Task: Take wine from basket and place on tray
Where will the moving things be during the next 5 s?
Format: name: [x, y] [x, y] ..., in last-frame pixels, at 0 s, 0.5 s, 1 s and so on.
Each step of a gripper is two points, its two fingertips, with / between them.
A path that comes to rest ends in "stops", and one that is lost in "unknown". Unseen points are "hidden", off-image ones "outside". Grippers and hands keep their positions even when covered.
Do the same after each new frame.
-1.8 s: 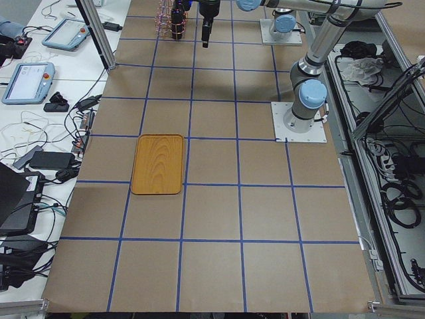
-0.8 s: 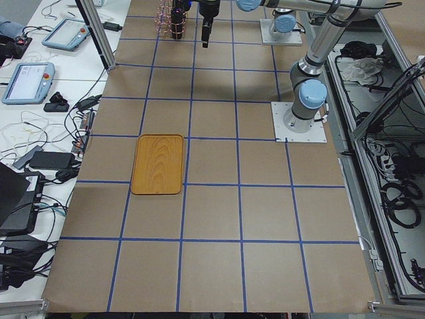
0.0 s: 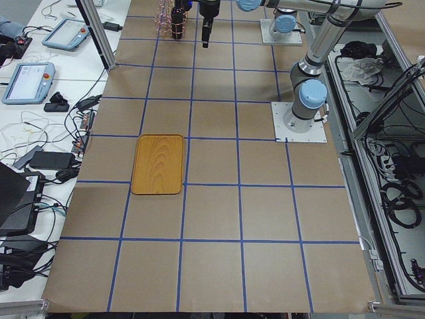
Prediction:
dark wine bottle: hidden hidden [195, 10] [201, 30] [209, 48] [215, 62] stops
robot's right gripper: outside outside outside [199, 20]/[199, 16] [208, 41]/[209, 37] [213, 47]/[214, 43] [210, 47]/[213, 38] [199, 33]/[202, 22] [187, 8]/outside outside outside

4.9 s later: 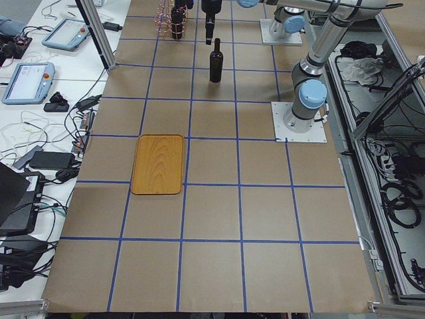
dark wine bottle: [216, 63] [216, 63] [216, 63] [216, 63] [216, 63] [216, 63] [216, 63] [216, 63] [215, 62] [209, 57] [203, 61]
robot's left gripper: [208, 45]/[209, 31] [210, 43]/[210, 29] [216, 36]/[215, 24] [217, 39]/[216, 27] [218, 44]/[217, 32] [217, 47]/[217, 36] [218, 49]/[218, 38] [219, 50]/[218, 41] [219, 49]/[218, 45] [213, 42]/[214, 37] [204, 38]/[205, 34]

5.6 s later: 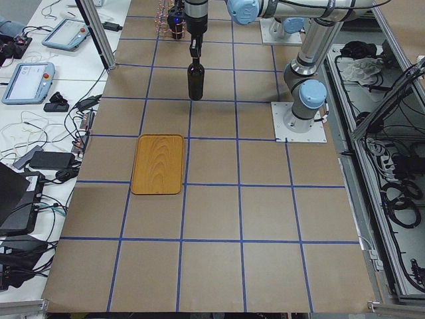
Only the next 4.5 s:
dark wine bottle: [196, 78] [178, 106] [165, 128] [161, 139] [158, 150] [160, 151] stops
robot's left gripper: [196, 63]/[198, 58] [179, 88]/[180, 82] [162, 119]/[163, 113] [157, 133]/[158, 127] [157, 139]/[158, 132] [159, 141]/[160, 134] [161, 142]/[161, 135] [160, 144]/[162, 128] [164, 117]/[168, 99] [177, 65]/[180, 51]

